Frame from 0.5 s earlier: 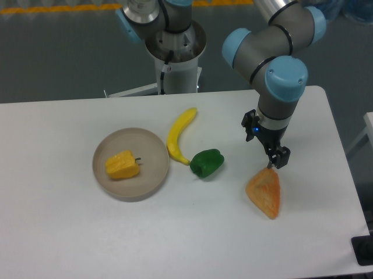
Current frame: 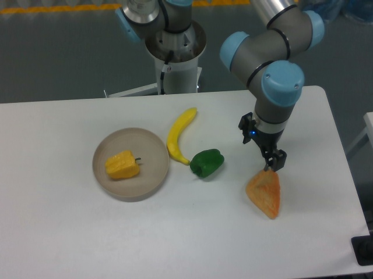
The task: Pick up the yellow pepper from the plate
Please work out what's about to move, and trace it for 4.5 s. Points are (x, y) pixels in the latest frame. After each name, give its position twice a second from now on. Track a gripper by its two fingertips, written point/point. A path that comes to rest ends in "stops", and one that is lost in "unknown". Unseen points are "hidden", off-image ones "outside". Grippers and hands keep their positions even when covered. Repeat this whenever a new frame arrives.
yellow pepper: (122, 165) (122, 165) (122, 165) (122, 165) (122, 165) (126, 170) (136, 165) (183, 160) (224, 153) (247, 150)
gripper: (267, 168)/(247, 143) (221, 177)/(204, 151) (149, 175)/(137, 149) (136, 171)/(126, 146) (132, 171)/(121, 147) (127, 174)/(122, 163) (139, 168)/(134, 160) (189, 160)/(182, 152) (243, 152)/(236, 144) (255, 152)/(249, 145)

